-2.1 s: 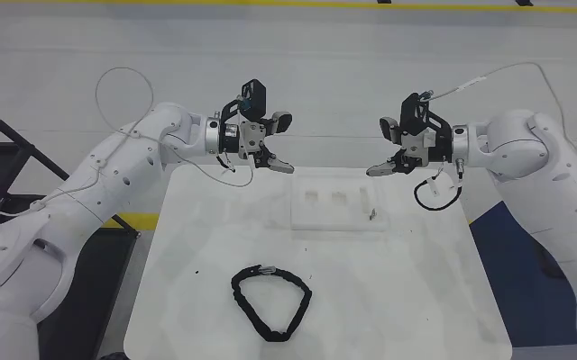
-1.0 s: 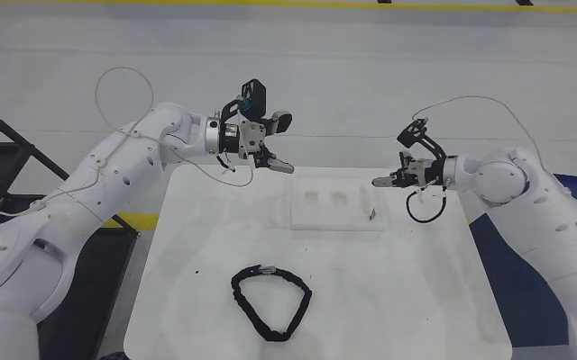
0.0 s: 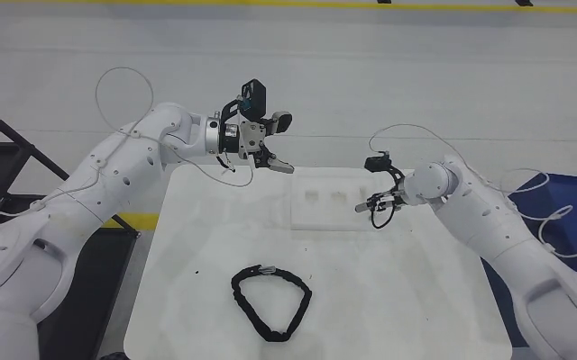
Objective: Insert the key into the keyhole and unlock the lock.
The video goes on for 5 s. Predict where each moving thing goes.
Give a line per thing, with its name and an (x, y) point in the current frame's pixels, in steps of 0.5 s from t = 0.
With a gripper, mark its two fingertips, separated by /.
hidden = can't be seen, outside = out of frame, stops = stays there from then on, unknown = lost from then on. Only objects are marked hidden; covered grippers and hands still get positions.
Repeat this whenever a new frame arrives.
small silver key: (372, 214) (372, 214) (372, 214) (371, 212) (367, 200) (365, 180) (374, 175) stops
robot's left gripper: (291, 119)/(293, 173) (291, 119)/(293, 173) (291, 119)/(293, 173) (291, 119)/(293, 174) (291, 119)/(293, 173) (291, 119)/(293, 173) (291, 119)/(293, 174) (291, 119)/(293, 174) (287, 163)/(287, 216) (275, 200)/(275, 251) (274, 233)/(265, 283)
robot's right gripper: (354, 209)/(390, 202) (352, 215)/(383, 209) (363, 216)/(375, 214) (369, 217)/(370, 217) (371, 198)/(371, 198) (364, 177)/(365, 177) (377, 174)/(378, 173) stops

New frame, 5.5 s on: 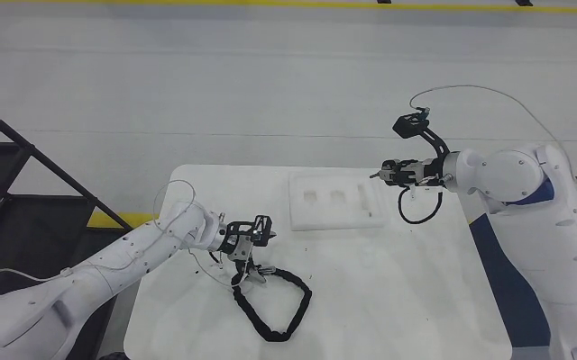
small silver key: (377, 175) (377, 175) (377, 175) (377, 175) (373, 189) (370, 204) (369, 212) (371, 216) (371, 223) (367, 238) (365, 236)
black chain lock: (272, 301) (272, 301) (272, 301) (272, 301) (288, 289) (303, 277) (314, 272) (321, 270) (327, 268) (329, 267) (331, 264)
robot's left gripper: (274, 235)/(264, 284) (264, 245)/(258, 297) (269, 246)/(261, 298) (269, 259)/(267, 281) (278, 259)/(278, 261) (308, 246)/(308, 248) (343, 247)/(343, 249) (344, 247)/(344, 249) (339, 239)/(339, 241) (345, 239)/(345, 241) (349, 237)/(349, 239)
robot's right gripper: (378, 174)/(379, 174) (378, 174)/(379, 174) (378, 174)/(379, 174) (378, 174)/(379, 174) (378, 174)/(379, 174) (375, 195)/(376, 194) (372, 213)/(372, 213) (373, 211)/(373, 211) (377, 222)/(377, 222) (368, 239)/(369, 239) (368, 235)/(368, 235)

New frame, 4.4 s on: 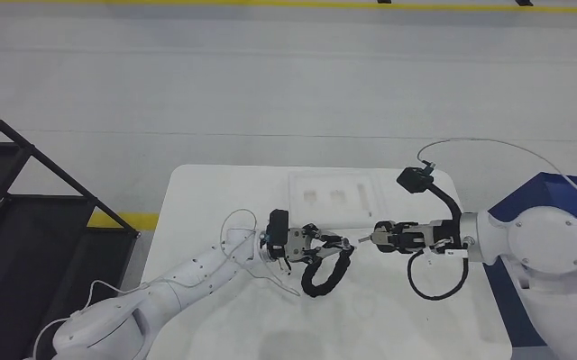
small silver key: (368, 238) (365, 237) (363, 234) (362, 234) (362, 231) (362, 229) (361, 227) (360, 225) (367, 213) (361, 214) (356, 221)
black chain lock: (328, 267) (331, 265) (331, 264) (332, 264) (333, 264) (333, 261) (333, 258) (333, 254) (333, 249) (331, 250) (326, 254)
robot's left gripper: (343, 242)/(343, 244) (349, 239)/(349, 241) (349, 235)/(350, 237) (350, 236)/(351, 238) (351, 235)/(351, 238) (351, 230)/(351, 233) (349, 227)/(349, 229) (346, 223)/(347, 225) (346, 224)/(346, 226) (343, 226)/(344, 228) (338, 234)/(338, 237)
robot's right gripper: (370, 238)/(371, 237) (367, 236)/(368, 235) (365, 234)/(366, 234) (363, 232)/(364, 232) (363, 228)/(364, 228) (364, 226)/(364, 226) (362, 227)/(362, 227) (359, 226)/(360, 226) (356, 228)/(356, 228) (358, 228)/(359, 228) (367, 229)/(372, 229)

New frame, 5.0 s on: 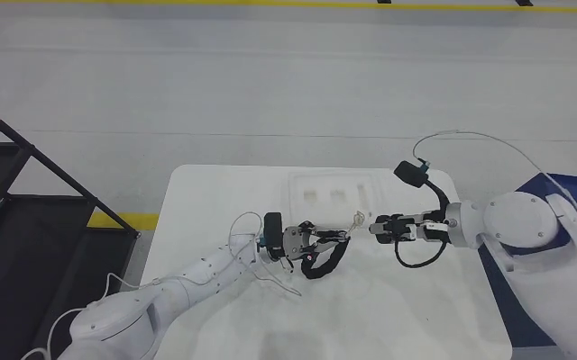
small silver key: (356, 221) (361, 232) (364, 240) (365, 239) (363, 240) (362, 246) (347, 256) (344, 258) (363, 221) (367, 219) (377, 212)
black chain lock: (326, 254) (328, 258) (330, 260) (331, 260) (327, 256) (322, 252) (332, 261) (346, 268) (341, 256) (342, 254) (346, 251)
robot's left gripper: (338, 234)/(338, 237) (341, 244)/(341, 246) (347, 250)/(347, 252) (347, 249)/(347, 251) (343, 242)/(344, 245) (329, 232)/(329, 235) (344, 242)/(344, 245) (350, 247)/(350, 250) (345, 228)/(345, 230) (349, 223)/(349, 226) (365, 225)/(365, 227)
robot's right gripper: (367, 229)/(372, 229) (371, 231)/(381, 235) (361, 238)/(369, 238) (364, 237)/(364, 237) (366, 223)/(366, 224) (365, 237)/(365, 237) (349, 256)/(349, 256) (345, 257)/(345, 257) (367, 214)/(368, 214) (372, 212)/(373, 213) (388, 207)/(389, 207)

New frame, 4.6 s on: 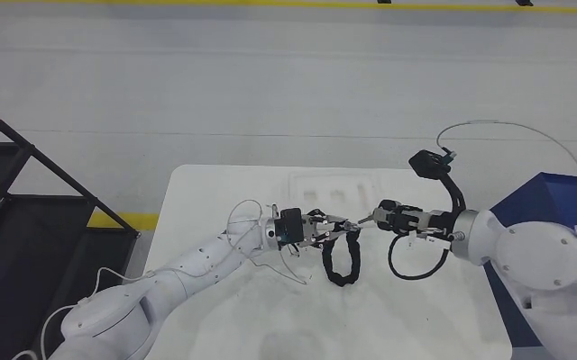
small silver key: (368, 219) (380, 210) (389, 204) (389, 207) (388, 211) (387, 213) (390, 207) (393, 203) (390, 207) (385, 208) (384, 210)
black chain lock: (342, 253) (348, 251) (352, 248) (352, 244) (352, 242) (352, 240) (353, 240) stops
robot's left gripper: (350, 224)/(350, 226) (368, 227)/(369, 229) (367, 223)/(368, 225) (368, 223)/(368, 225) (370, 220)/(371, 222) (371, 218)/(371, 220) (371, 218)/(371, 220) (375, 216)/(376, 218) (375, 214)/(375, 216) stops
robot's right gripper: (373, 212)/(373, 212) (388, 204)/(389, 204) (391, 201)/(392, 201) (392, 201)/(392, 201) (388, 210)/(389, 210) (390, 207)/(390, 207) (397, 196)/(397, 196) (393, 199)/(394, 199) (392, 200)/(393, 200) (386, 202)/(387, 202) (385, 206)/(386, 206)

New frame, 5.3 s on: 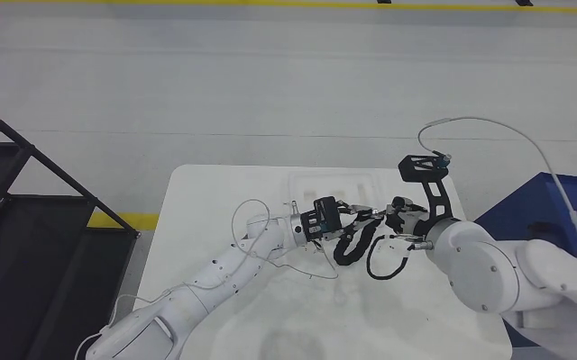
small silver key: (385, 211) (386, 211) (386, 211) (387, 212) (387, 214) (386, 215) (384, 216) (380, 215) (377, 214) (373, 213) (371, 212)
black chain lock: (357, 238) (357, 238) (359, 239) (359, 238) (360, 238) (357, 240) (354, 240) (352, 240) (347, 238) (343, 238) (340, 238)
robot's left gripper: (375, 211)/(375, 213) (375, 213)/(376, 215) (378, 215)/(378, 217) (379, 214)/(379, 216) (379, 213)/(379, 215) (377, 216)/(377, 218) (372, 216)/(373, 218) (369, 216)/(369, 218) (365, 213)/(365, 215) (358, 214)/(358, 216) (353, 214)/(354, 216)
robot's right gripper: (387, 207)/(387, 207) (388, 207)/(388, 207) (387, 207)/(388, 207) (389, 207)/(390, 207) (385, 214)/(386, 214) (383, 215)/(384, 215) (368, 214)/(397, 217) (358, 199)/(418, 179) (357, 217)/(414, 181) (354, 231)/(402, 187) (354, 253)/(390, 201)

